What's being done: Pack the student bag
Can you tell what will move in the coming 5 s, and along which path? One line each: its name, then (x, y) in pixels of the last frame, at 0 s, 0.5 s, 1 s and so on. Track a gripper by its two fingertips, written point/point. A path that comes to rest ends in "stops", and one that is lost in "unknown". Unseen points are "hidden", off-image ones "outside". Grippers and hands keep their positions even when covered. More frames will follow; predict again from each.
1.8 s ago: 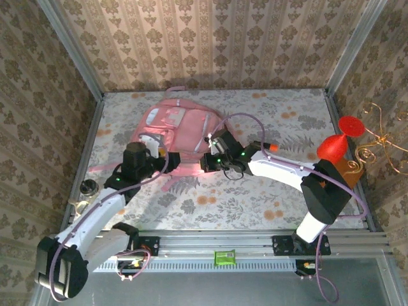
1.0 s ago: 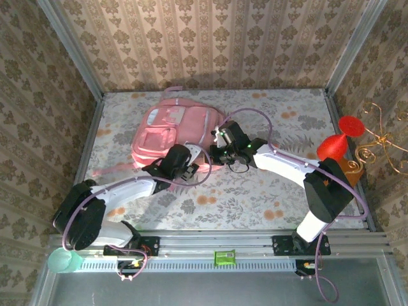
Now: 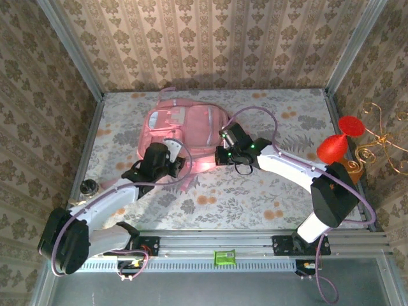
pink backpack: (182, 135) (182, 135) (181, 135) (181, 135) (178, 136) (177, 138) (177, 139) stops
robot's left gripper: (176, 153)/(182, 157) (191, 153)/(202, 164) (195, 155)/(196, 155) (190, 156)/(190, 156) (182, 154)/(182, 154) (180, 148)/(191, 158) (195, 150)/(202, 159) (195, 157)/(195, 158) (193, 158)/(193, 159) stops
robot's right gripper: (217, 158)/(218, 158) (211, 159)/(211, 159) (213, 157)/(214, 157) (219, 156)/(220, 156) (222, 151)/(222, 151) (212, 157)/(213, 157) (209, 158)/(210, 158) (210, 156)/(210, 156) (203, 160)/(205, 159) (200, 162)/(203, 161) (204, 160)/(204, 160)

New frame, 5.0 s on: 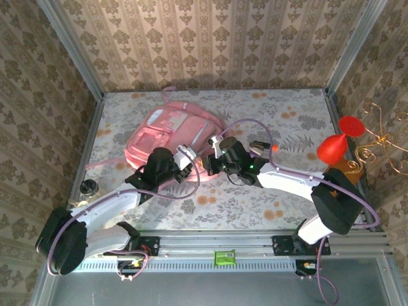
pink backpack: (175, 141) (174, 143) (173, 144) (173, 144) (173, 145) (174, 148) (175, 147) (175, 147) (175, 150) (175, 151) (173, 153)
robot's left gripper: (192, 158)/(192, 158) (185, 158)/(186, 159) (175, 151)/(189, 159) (188, 146)/(203, 159) (193, 153)/(200, 159) (191, 160)/(193, 161) (172, 155)/(183, 161) (180, 153)/(194, 165) (192, 158)/(193, 158) (182, 160)/(184, 162) (181, 152)/(195, 165)
robot's right gripper: (204, 160)/(204, 160) (210, 154)/(210, 154) (208, 157)/(208, 157) (208, 157)/(208, 157) (208, 158)/(209, 158) (217, 155)/(217, 155) (213, 153)/(214, 153) (205, 160)/(205, 160) (206, 161)/(206, 161) (217, 154)/(217, 154) (209, 160)/(210, 160)

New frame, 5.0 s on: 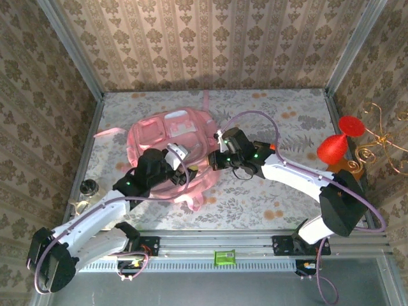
robot's left gripper: (181, 152)/(195, 165) (189, 153)/(200, 166) (193, 157)/(194, 158) (189, 157)/(190, 159) (187, 160)/(188, 161) stops
robot's right gripper: (209, 160)/(210, 160) (206, 162)/(207, 162) (206, 160)/(206, 160) (206, 155)/(207, 155) (206, 155)/(206, 155) (203, 157)/(205, 157) (203, 161)/(206, 160) (207, 153)/(214, 151) (203, 158)/(209, 154) (200, 160)/(203, 158) (204, 156)/(205, 156)

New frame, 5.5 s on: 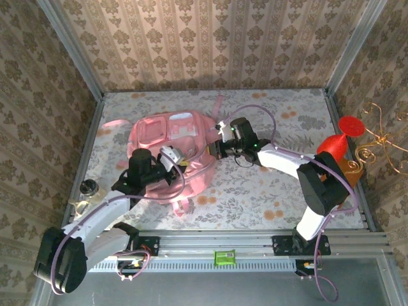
pink backpack: (172, 156) (178, 152) (178, 152) (178, 152) (177, 154) (177, 154) (178, 155) (179, 155) (179, 154) (177, 152) (178, 149)
robot's left gripper: (186, 160)/(187, 161) (189, 156)/(190, 157) (191, 149)/(203, 164) (198, 156)/(202, 162) (192, 163)/(193, 164) (190, 162)/(191, 164) (187, 160)/(195, 169) (154, 153)/(171, 154) (146, 165)/(161, 158) (150, 160)/(164, 153) (149, 149)/(164, 142)
robot's right gripper: (209, 149)/(210, 149) (215, 151)/(216, 151) (213, 154)/(213, 153) (213, 154)/(213, 154) (212, 154)/(213, 154) (213, 150)/(214, 150) (218, 154)/(222, 154) (214, 145)/(227, 143) (204, 130)/(213, 134) (209, 132)/(210, 132) (210, 153)/(210, 154)

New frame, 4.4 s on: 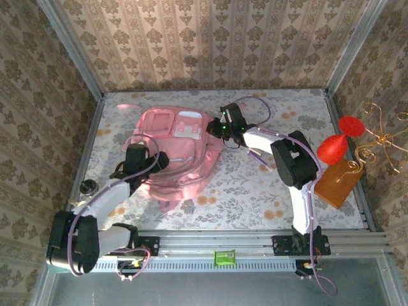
pink backpack: (177, 152) (178, 150) (179, 147) (181, 144) (183, 141) (185, 138) stops
robot's left gripper: (150, 164)/(164, 157) (150, 152)/(164, 145) (147, 142)/(162, 136) (138, 136)/(155, 129) (145, 158)/(159, 150) (150, 136)/(164, 129) (139, 132)/(157, 125) (152, 153)/(173, 151) (155, 149)/(176, 149) (155, 145)/(178, 147) (157, 143)/(180, 146)
robot's right gripper: (207, 129)/(208, 130) (213, 147)/(213, 147) (206, 165)/(207, 165) (225, 139)/(238, 143) (226, 147)/(227, 147) (221, 161)/(223, 161) (219, 154)/(230, 155) (224, 130)/(237, 134) (222, 133)/(233, 137) stops

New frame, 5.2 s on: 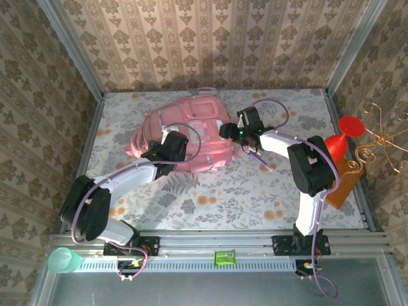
robot's left gripper: (156, 143)/(177, 145) (147, 147)/(163, 147) (147, 149)/(156, 147) (150, 148)/(155, 147) (152, 148)/(153, 148) (161, 152)/(161, 152) (168, 157)/(168, 157) (175, 165)/(175, 165) (179, 166)/(179, 166) (180, 166)/(180, 166) (175, 166)/(175, 166)
robot's right gripper: (221, 133)/(232, 137) (220, 134)/(231, 138) (220, 134)/(231, 138) (220, 134)/(231, 138) (221, 133)/(232, 138) (225, 137)/(238, 140) (217, 158)/(229, 160) (230, 143)/(242, 144) (197, 154)/(208, 156) (194, 159)/(201, 163) (205, 158)/(206, 158)

